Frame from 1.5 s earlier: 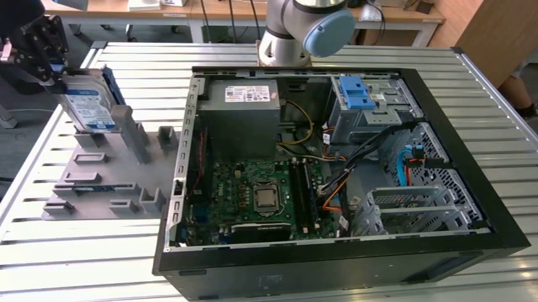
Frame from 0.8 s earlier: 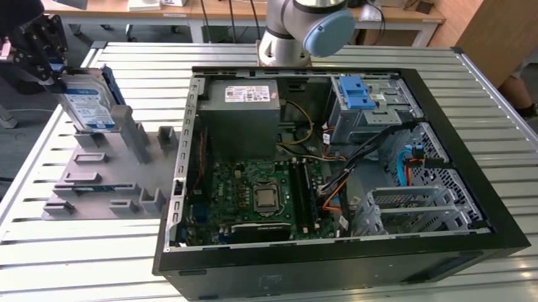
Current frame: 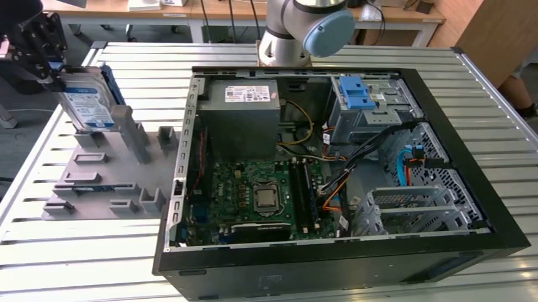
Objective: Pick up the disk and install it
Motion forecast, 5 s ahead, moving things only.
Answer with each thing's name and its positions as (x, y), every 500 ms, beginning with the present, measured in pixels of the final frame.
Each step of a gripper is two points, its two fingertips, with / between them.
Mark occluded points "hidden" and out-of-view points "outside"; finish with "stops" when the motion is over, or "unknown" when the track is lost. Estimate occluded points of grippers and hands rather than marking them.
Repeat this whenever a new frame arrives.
hard disk in blue caddy: (91, 100) (90, 99) (90, 99) (89, 98) (89, 97) (88, 96) (88, 95) (87, 93) stops
gripper: (66, 81)/(59, 90) (65, 79)/(58, 89) (65, 79)/(58, 89) (64, 78)/(58, 88) (64, 78)/(57, 88) (63, 77)/(56, 87) (63, 76)/(55, 85) (62, 74)/(54, 84) stops

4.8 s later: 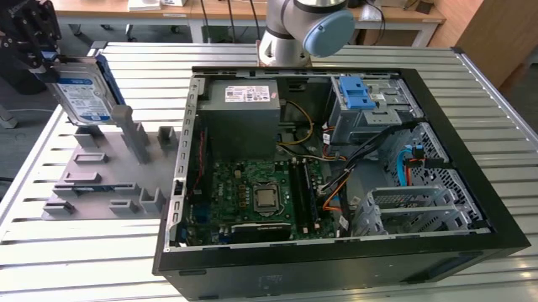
hard disk in blue caddy: (86, 91) (85, 90) (84, 89) (84, 88) (83, 87) (83, 87) (83, 85) (82, 84) stops
gripper: (60, 71)/(53, 81) (60, 71)/(52, 81) (59, 70)/(52, 80) (58, 69)/(51, 79) (58, 68)/(50, 78) (57, 67)/(49, 77) (56, 65)/(48, 75) (55, 64)/(48, 74) stops

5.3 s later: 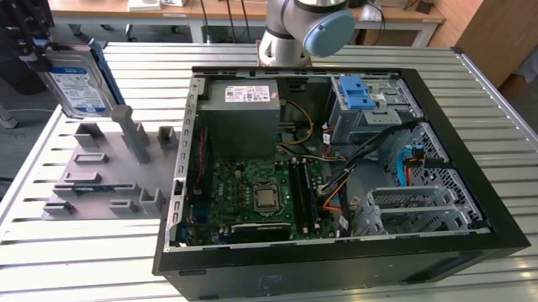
hard disk in blue caddy: (80, 81) (79, 79) (78, 77) (77, 75) (77, 74) (75, 72) (75, 71) (74, 70) (73, 68) stops
gripper: (53, 60)/(45, 70) (52, 59)/(44, 69) (51, 58)/(43, 67) (50, 56)/(41, 65) (48, 53)/(40, 63) (47, 51)/(39, 61) (46, 50)/(37, 60) (45, 49)/(37, 58) (44, 47)/(36, 57) stops

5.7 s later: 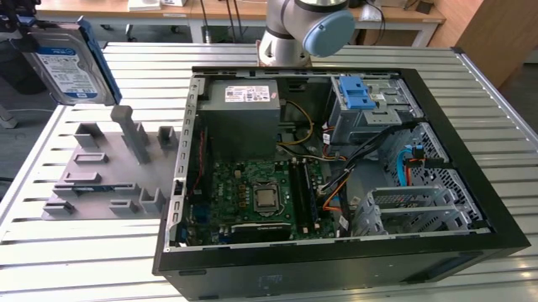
hard disk in blue caddy: (70, 63) (69, 62) (67, 60) (67, 59) (66, 58) (65, 56) (65, 54) (64, 53) (63, 51) (62, 49) (61, 46)
gripper: (40, 41)/(31, 51) (39, 39)/(30, 49) (38, 37)/(28, 47) (37, 36)/(28, 46) (36, 35)/(27, 44) (35, 33)/(26, 43) (34, 32)/(25, 41) (33, 30)/(23, 39) (31, 27)/(21, 37) (29, 24)/(19, 34) (27, 21)/(17, 31)

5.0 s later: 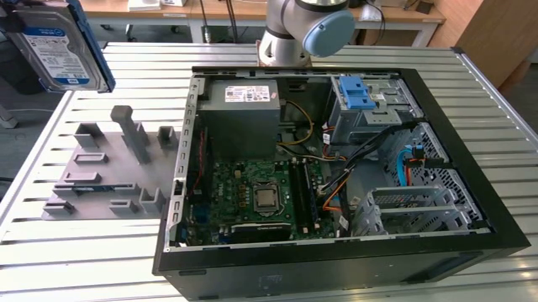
hard disk in blue caddy: (61, 46) (59, 44) (58, 41) (56, 38) (55, 35) (53, 32) (51, 29) (50, 27) (49, 25) stops
gripper: (27, 21)/(17, 31) (25, 18)/(15, 28) (24, 15)/(13, 25) (22, 14)/(12, 23) (19, 9)/(8, 18) (16, 4)/(5, 13) (14, 1)/(2, 10) outside/(1, 7) outside outside outside

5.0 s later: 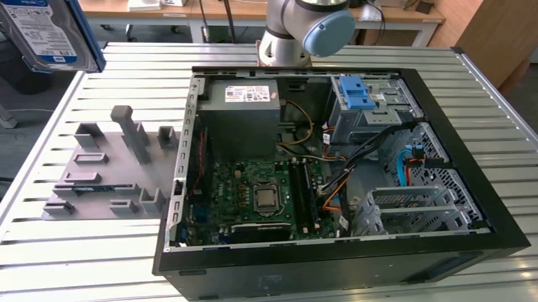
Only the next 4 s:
hard disk in blue caddy: (47, 22) (46, 20) (45, 17) (43, 14) (41, 11) (39, 8) (37, 6) (36, 4) (34, 2)

